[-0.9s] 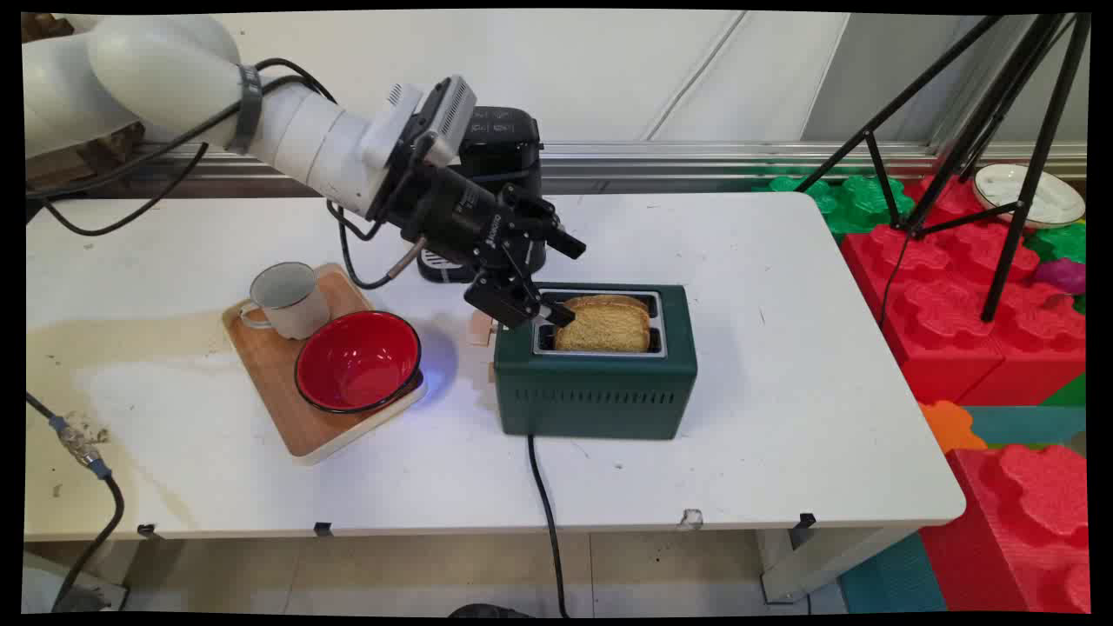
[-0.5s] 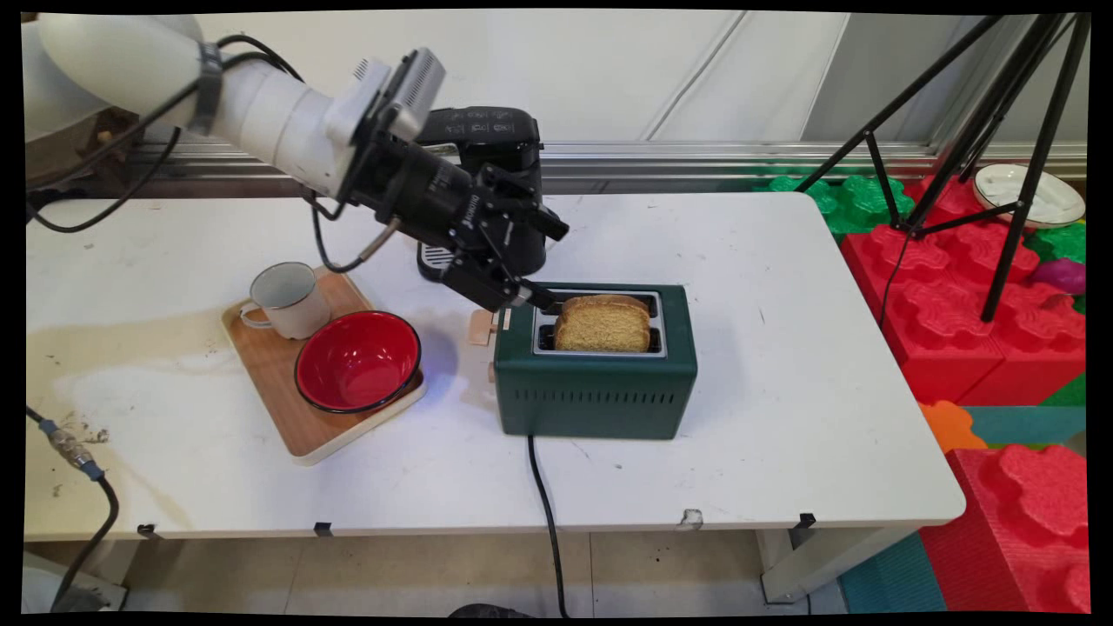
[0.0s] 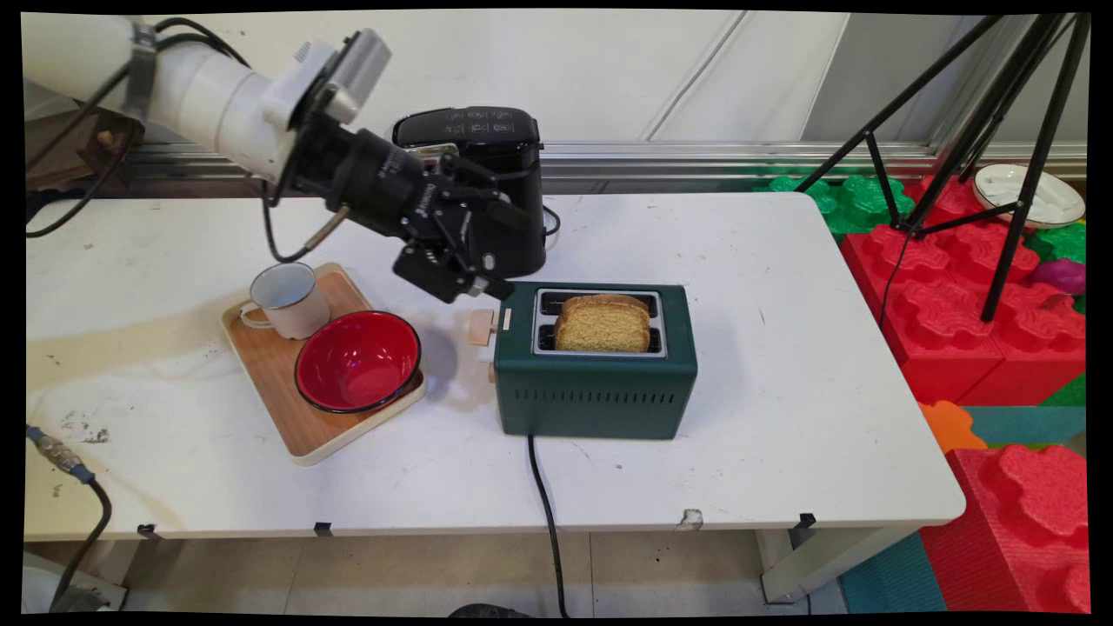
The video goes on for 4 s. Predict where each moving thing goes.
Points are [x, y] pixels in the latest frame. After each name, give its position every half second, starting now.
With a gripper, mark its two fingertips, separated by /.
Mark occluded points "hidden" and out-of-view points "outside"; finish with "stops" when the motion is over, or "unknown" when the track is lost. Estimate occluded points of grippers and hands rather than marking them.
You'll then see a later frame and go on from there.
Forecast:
slice of bread: [602, 337] [602, 337] [602, 337] [602, 337] [602, 337] [602, 337] [602, 344] [600, 354] [598, 362]
beige toaster lever: [482, 327] [482, 327] [482, 327] [482, 327] [482, 327] [482, 327] [482, 334] [484, 345] [485, 355]
black robot gripper: [510, 292]/[525, 223] [464, 308]/[484, 237] [443, 322]/[463, 253] [447, 313]/[458, 280] [465, 309]/[469, 298] [479, 318]/[483, 309] [487, 330]/[490, 322] [487, 341]/[490, 333] [485, 348]/[489, 339]

